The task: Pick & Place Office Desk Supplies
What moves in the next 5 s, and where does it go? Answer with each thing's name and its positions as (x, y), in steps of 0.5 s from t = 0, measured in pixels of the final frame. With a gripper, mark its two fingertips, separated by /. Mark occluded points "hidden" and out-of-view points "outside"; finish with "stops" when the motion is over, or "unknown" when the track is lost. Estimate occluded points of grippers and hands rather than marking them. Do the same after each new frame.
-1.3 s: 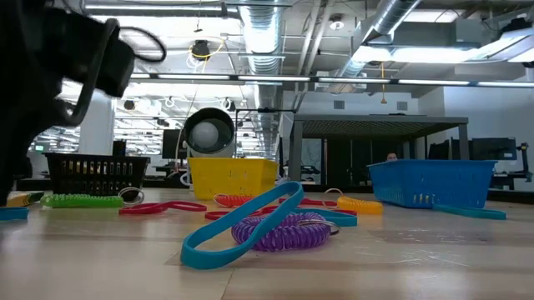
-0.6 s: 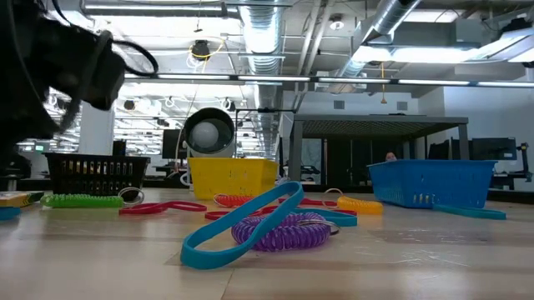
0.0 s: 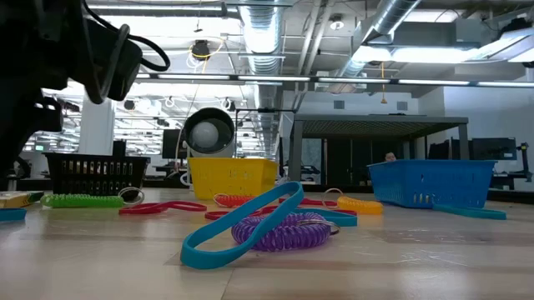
teal rubber band: (6, 214) (8, 213) (10, 213) (12, 212) (97, 128) (179, 77) (221, 96) (228, 114) (228, 132) (228, 147) (228, 148)
robot's left gripper: outside (3, 216)/outside outside (11, 217)/(11, 217) (74, 107)/(74, 107) (188, 57)/(188, 57) (225, 71)/(225, 71) (223, 98)/(223, 98) (222, 126)/(222, 126) (225, 130)/(225, 130) (224, 132)/(225, 130)
robot's right gripper: outside outside outside outside outside outside outside outside/(400, 13) (396, 8)/(390, 24) (392, 17)/(387, 31) (392, 16)/(387, 31)

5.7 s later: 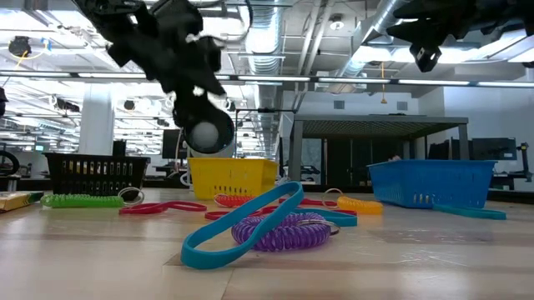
red rubber band: (163, 208) (163, 208) (163, 208) (163, 208) (164, 207) (165, 207) (183, 174) (205, 132) (227, 91) (246, 79) (236, 101)
robot's left gripper: (222, 113)/(221, 91) (190, 72)/(186, 54) (181, 132)/(181, 115) (166, 176)/(162, 168) (162, 208)/(158, 207) (167, 208)/(167, 208) (167, 199)/(167, 199) (199, 98)/(199, 98) (228, 72)/(228, 72) (244, 74)/(244, 74) (228, 86)/(228, 86)
robot's right gripper: (392, 16)/(387, 31) (391, 12)/(386, 27) (398, 11)/(390, 27) (397, 18)/(389, 34) (396, 22)/(388, 37) (396, 22)/(388, 37) (396, 22)/(388, 37) (395, 20)/(388, 35) (393, 17)/(385, 32) (383, 26)/(377, 40) (383, 28)/(378, 41)

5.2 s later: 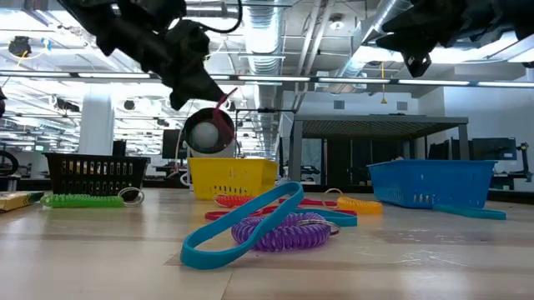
red rubber band: (225, 117) (229, 136) (230, 140) (229, 148) (229, 152) hidden hidden hidden hidden hidden hidden
red coil keychain: (236, 201) (236, 201) (236, 201) (236, 201) (236, 201) (236, 201) (236, 201) (236, 201) (236, 201) (235, 201) (225, 193)
robot's left gripper: (224, 99)/(224, 99) (229, 123)/(229, 123) (231, 129)/(231, 129) (230, 126)/(230, 125) (225, 156)/(227, 149) (235, 106)/(234, 95) (215, 90)/(207, 81) (223, 158)/(205, 155) (229, 187)/(213, 192) (229, 198)/(212, 204) (224, 204)/(220, 205)
robot's right gripper: (381, 30)/(376, 43) (377, 35)/(373, 47) (377, 35)/(373, 47) (377, 35)/(373, 47) (377, 35)/(373, 47) (378, 36)/(374, 48) (378, 36)/(374, 48) (378, 36)/(374, 49) (380, 42)/(376, 55) (380, 42)/(376, 54) (383, 37)/(378, 50)

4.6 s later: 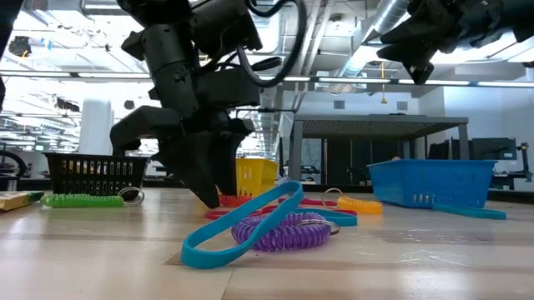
red coil keychain: (234, 201) (223, 191) (234, 117) hidden hidden hidden hidden hidden hidden hidden hidden
robot's left gripper: (231, 200)/(215, 207) (222, 202)/(220, 203) (236, 92)/(236, 92) outside outside outside outside outside outside outside outside
robot's right gripper: (380, 42)/(376, 55) (383, 37)/(379, 50) (380, 24)/(375, 38) outside outside outside outside outside outside outside outside

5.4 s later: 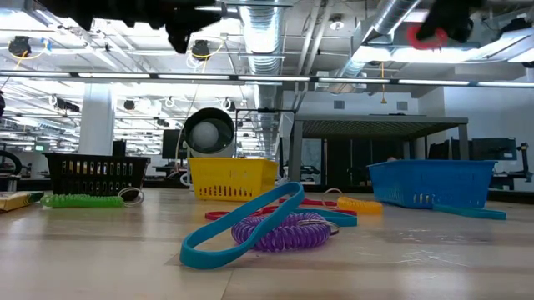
red coil keychain: (426, 37) (444, 91) (437, 143) hidden hidden hidden hidden hidden hidden hidden hidden
robot's left gripper: (220, 17)/(215, 2) (226, 57)/(224, 46) (227, 64)/(225, 55) (227, 64)/(225, 55) (227, 64)/(225, 55) (228, 64)/(225, 55) (231, 56)/(228, 47) (231, 57)/(228, 48) (230, 60)/(227, 51) stops
robot's right gripper: (419, 38)/(419, 39) (428, 93)/(428, 93) (427, 145)/(427, 145) (421, 151)/(421, 151) (422, 151)/(428, 154) (386, 65)/(387, 81) (386, 38)/(384, 48) (368, 101)/(362, 111) (367, 155)/(358, 158) (371, 186)/(361, 186) (366, 208)/(356, 206)

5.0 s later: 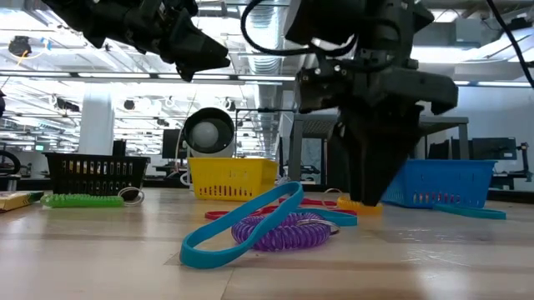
orange coil keychain: (358, 205) (360, 189) (362, 172) (370, 152) (387, 131) (404, 110) (417, 104) (420, 118) (419, 124) hidden hidden
robot's left gripper: (229, 62)/(226, 54) (229, 62)/(226, 54) (229, 62)/(226, 54) (229, 62)/(226, 54) (231, 55)/(228, 46) (231, 50)/(227, 39) stops
robot's right gripper: (366, 208)/(356, 206) (370, 222)/(363, 219) (380, 210)/(379, 210) (356, 116)/(356, 116) (379, 56)/(379, 56) (408, 78)/(408, 78) (409, 99)/(409, 99) (415, 107)/(415, 108) (421, 115)/(422, 118) (421, 97)/(422, 108) (465, 99)/(462, 108)

